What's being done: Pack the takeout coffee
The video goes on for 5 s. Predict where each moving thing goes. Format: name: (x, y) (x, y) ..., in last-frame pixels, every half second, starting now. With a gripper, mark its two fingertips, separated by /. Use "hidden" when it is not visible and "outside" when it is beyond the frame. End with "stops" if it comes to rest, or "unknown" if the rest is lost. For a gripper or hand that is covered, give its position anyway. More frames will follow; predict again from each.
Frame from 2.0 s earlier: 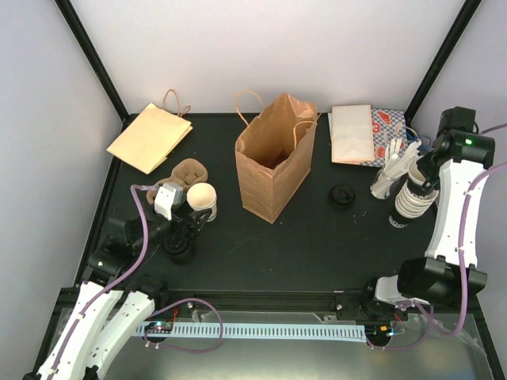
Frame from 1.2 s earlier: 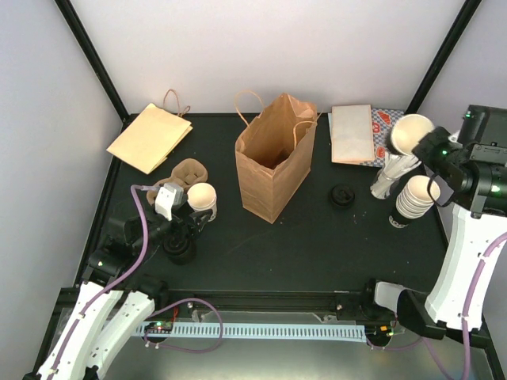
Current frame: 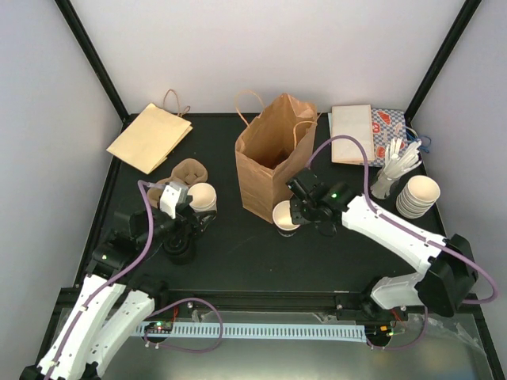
black plastic lid: hidden hidden hidden hidden (342, 195) (342, 195) (342, 195) (342, 192) (342, 188) (339, 195) (333, 204)
stack of black lids: hidden hidden hidden hidden (341, 198) (341, 198) (341, 198) (341, 195) (341, 190) (338, 197) (332, 207)
robot's left gripper: (192, 198)/(215, 212) (193, 198)/(216, 212) (193, 198)/(216, 212) (197, 200)/(219, 212) (200, 201)/(223, 213) (198, 199)/(220, 213) (198, 199)/(220, 213) (198, 199)/(221, 213) (200, 200)/(221, 214) (225, 212)/(241, 224) (236, 217)/(251, 225)
robot's right gripper: (300, 212)/(300, 212) (296, 217)/(300, 217) (292, 214)/(314, 212) (320, 188)/(350, 193) (333, 192)/(360, 199) (332, 189)/(356, 196) (333, 190)/(354, 196) (335, 185)/(356, 191) (334, 180)/(355, 187) (332, 189)/(353, 196) (324, 198)/(345, 202)

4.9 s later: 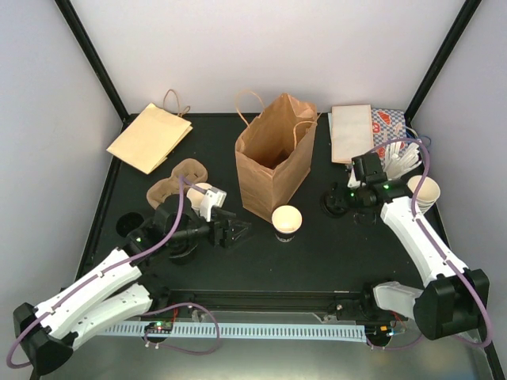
black plastic lid: (334, 203) (330, 208) (323, 218) (317, 218) (315, 217) (315, 217) (316, 215) (313, 211) (303, 212) (299, 211) (292, 215)
stack of black lids: (333, 206) (330, 211) (323, 221) (317, 221) (315, 221) (315, 221) (313, 226) (310, 235) stops
robot's left gripper: (235, 217)/(251, 226) (240, 219)/(252, 224) (246, 227)/(256, 229) (253, 227)/(262, 229) (260, 229)/(269, 230) (270, 226)/(278, 227) (276, 227)/(283, 229) (273, 226)/(283, 229) (255, 213)/(266, 216) (249, 215)/(261, 218) (249, 216)/(261, 219)
robot's right gripper: (326, 197)/(347, 202) (321, 204)/(343, 207) (313, 214)/(335, 215) (307, 215)/(329, 216) (305, 215)/(327, 215) (305, 215)/(327, 216) (304, 214)/(326, 215) (308, 210)/(330, 211) (293, 209)/(315, 206) (292, 211)/(313, 206) (284, 218)/(303, 210)

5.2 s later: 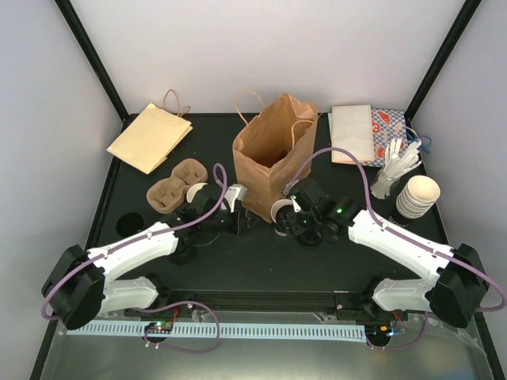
black paper coffee cup: (284, 217) (283, 216) (282, 216) (281, 214) (280, 213) (280, 213) (279, 213) (278, 213) (276, 217) (274, 224) (274, 225)
black plastic lid: (288, 217) (287, 214) (286, 212) (284, 210) (282, 209) (281, 208) (279, 207) (278, 208) (276, 212) (274, 219) (274, 220)
open brown paper bag: (274, 157) (274, 157) (274, 156) (273, 155) (273, 155) (273, 154) (276, 149) (278, 146) stops
robot's left gripper: (250, 217)/(261, 219) (251, 217)/(260, 219) (251, 217)/(261, 219) (251, 217)/(261, 219) (252, 218)/(262, 220) (253, 213)/(263, 215) (251, 202)/(260, 203) (248, 193)/(258, 194) (247, 198)/(257, 199) (247, 205)/(256, 207) (251, 211)/(259, 213)
robot's right gripper: (281, 222)/(299, 212) (279, 217)/(298, 208) (278, 214)/(297, 204) (276, 214)/(294, 203) (274, 211)/(292, 200) (273, 211)/(291, 199) (271, 211)/(289, 199) (269, 211)/(287, 199) (267, 215)/(284, 203) (266, 225)/(282, 212) (266, 226)/(282, 214)

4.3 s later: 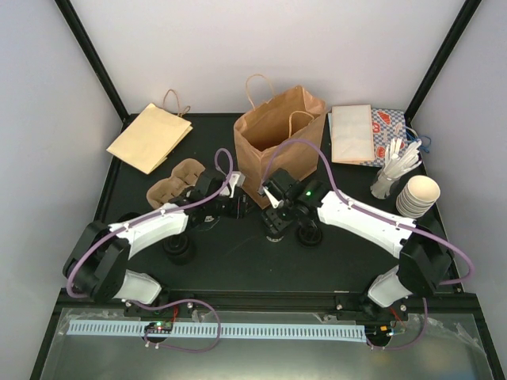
black paper coffee cup: (274, 223) (274, 224) (274, 225) (274, 226) (274, 226) (274, 226) (273, 228) (270, 233) (266, 237) stops
black plastic lid: (274, 218) (274, 220) (274, 221) (274, 222) (274, 222) (274, 222) (273, 224) (270, 229) (266, 233) stops
robot's left gripper: (247, 205)/(256, 206) (249, 208)/(258, 210) (252, 215)/(260, 216) (255, 215)/(263, 216) (257, 215)/(265, 215) (260, 211)/(268, 211) (264, 209)/(272, 209) (271, 212)/(279, 213) (265, 212)/(273, 213) (254, 216)/(268, 219) (249, 226)/(260, 229)
robot's right gripper: (266, 223)/(283, 210) (266, 226)/(282, 213) (265, 227)/(282, 214) (265, 227)/(282, 215) (266, 227)/(282, 215) (265, 227)/(281, 215) (265, 228)/(281, 215) (260, 236)/(275, 222) (258, 237)/(273, 223) (255, 239)/(269, 224) (254, 238)/(268, 224)

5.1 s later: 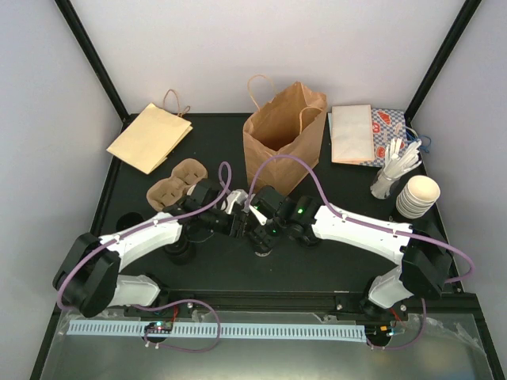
robot's left gripper: (249, 227)/(259, 230) (251, 229)/(260, 231) (250, 231)/(261, 234) (247, 222)/(262, 231) (254, 217)/(275, 237) (252, 222)/(272, 241) (253, 224)/(270, 242) stops
robot's right gripper: (254, 238)/(268, 224) (254, 238)/(270, 222) (264, 233)/(288, 215) (283, 228)/(302, 223) (280, 227)/(293, 226) (277, 233)/(289, 233) (276, 233)/(286, 233) (276, 234)/(284, 234) (279, 235)/(292, 236) (277, 241)/(288, 241) (276, 241)/(285, 241)

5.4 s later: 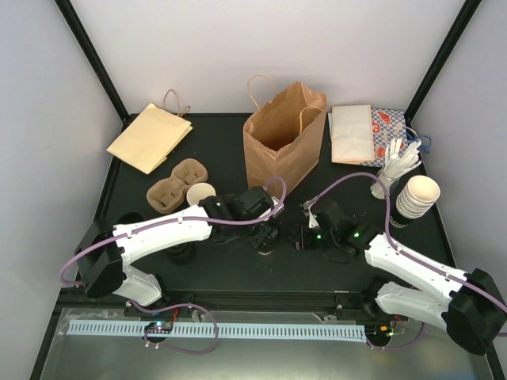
robot's left gripper: (258, 225)/(274, 240) (258, 225)/(275, 240) (258, 225)/(274, 240) (256, 224)/(277, 243) (254, 216)/(277, 236) (205, 187)/(234, 197) (199, 191)/(228, 200) (209, 207)/(234, 216) (231, 235)/(246, 239) (244, 241)/(254, 243) (246, 237)/(252, 238)
robot's right gripper: (286, 237)/(298, 236) (282, 226)/(293, 226) (279, 227)/(289, 227) (287, 223)/(300, 222) (287, 223)/(308, 218) (258, 235)/(283, 221) (256, 241)/(277, 227) stops

